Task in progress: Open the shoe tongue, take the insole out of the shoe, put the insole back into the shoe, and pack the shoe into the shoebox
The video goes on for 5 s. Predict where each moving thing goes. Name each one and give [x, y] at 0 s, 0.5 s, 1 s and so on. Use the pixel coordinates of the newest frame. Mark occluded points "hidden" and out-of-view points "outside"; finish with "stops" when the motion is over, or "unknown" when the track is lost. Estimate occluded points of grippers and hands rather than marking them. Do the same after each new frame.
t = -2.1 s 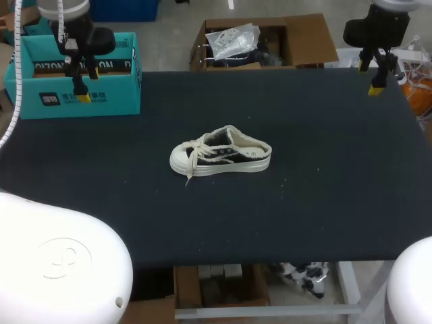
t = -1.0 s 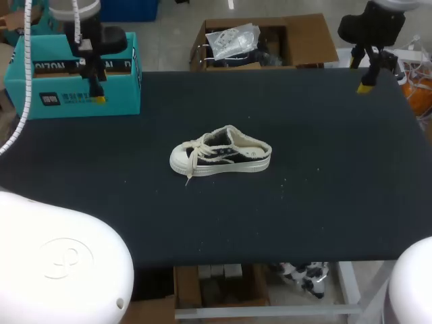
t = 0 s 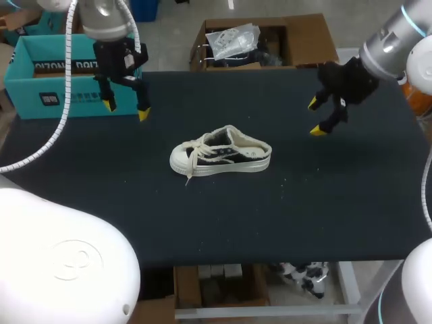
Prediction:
robot's left gripper: [127, 109] [137, 109] [173, 127] [185, 131] [191, 132] [197, 134] [202, 134] [213, 129] [222, 132] [214, 128] [186, 135]
robot's right gripper: [315, 117] [314, 119] [292, 137] [273, 148] [262, 151] [258, 154] stops

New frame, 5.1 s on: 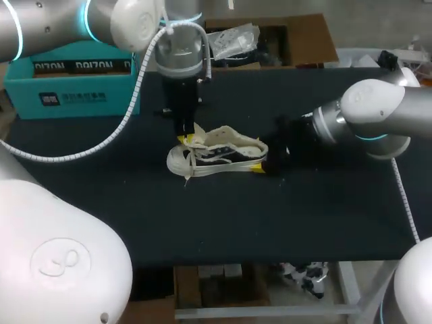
robot's left gripper: [183, 138] [181, 137] [188, 113] [204, 113] [213, 130] [215, 136] [223, 139] [222, 155] [223, 161] stops

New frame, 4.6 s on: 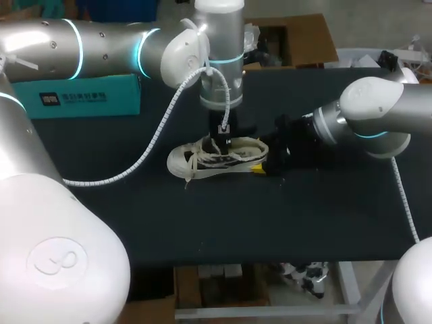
blue and white insole: [219, 158] [219, 158] [219, 157] [219, 156] [221, 153] [223, 150] [225, 151] stops
robot's left gripper: [224, 163] [222, 159] [226, 159] [224, 158] [225, 155] [227, 143] [225, 142] [231, 141] [230, 141] [239, 135] [247, 146]

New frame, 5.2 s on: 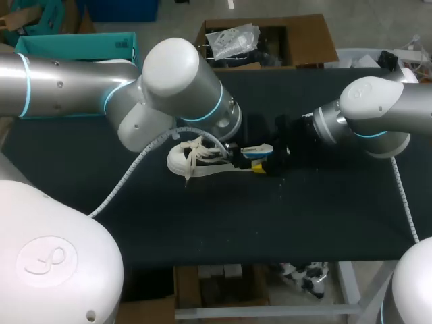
blue and white insole: [227, 153] [227, 153] [227, 153] [229, 151] [231, 148] [236, 141] [249, 131] [258, 119] [246, 103] [223, 91] [199, 86]
robot's left gripper: [249, 149] [251, 149] [253, 148] [255, 144] [256, 138] [255, 130] [268, 116] [277, 102] [258, 93] [232, 67] [199, 61]
robot's right gripper: [257, 156] [257, 156] [257, 156] [257, 156] [257, 156] [257, 154] [268, 153] [286, 147] [295, 136] [298, 122] [299, 118]

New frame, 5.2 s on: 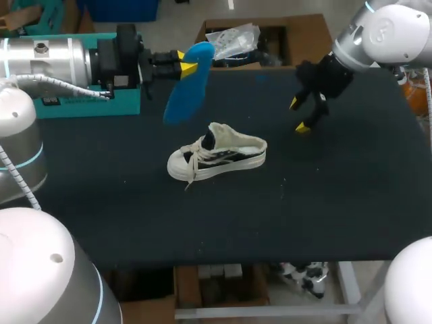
black and white canvas shoe: [217, 155] [217, 155] [217, 155] [217, 155] [217, 155] [217, 155] [217, 155] [217, 154] [217, 152] [224, 146] [225, 151]
blue and white insole: [189, 84] [175, 82] [170, 78] [149, 80] [128, 82] [112, 88] [104, 88] [104, 89] [113, 88] [137, 78] [153, 66]
robot's left gripper: [187, 62] [177, 58] [166, 51] [138, 45] [112, 55] [96, 60] [87, 60] [86, 62] [93, 62] [124, 49] [151, 31]
robot's right gripper: [298, 116] [297, 115] [288, 111] [277, 114] [264, 116] [250, 119] [232, 124] [228, 132] [228, 132] [241, 126] [240, 131]

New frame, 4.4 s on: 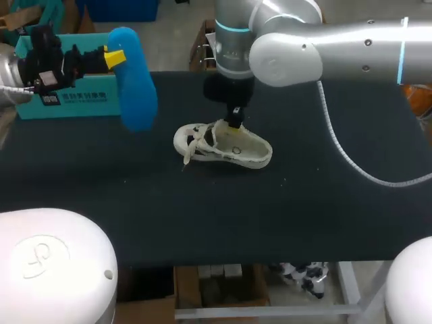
black and white canvas shoe: [223, 144] [225, 150] [227, 156] [232, 158] [236, 158] stops
blue and white insole: [134, 80] [150, 69] [166, 57] [172, 53] [173, 67] [175, 90] [174, 116] [173, 123] stops
robot's left gripper: [117, 53] [147, 34] [157, 22] [153, 24] [157, 38] [157, 72] [157, 85] [156, 88] stops
robot's right gripper: [238, 127] [241, 129] [237, 145] [244, 150] [258, 149] [265, 148] [265, 149] [267, 157] [267, 151] stops

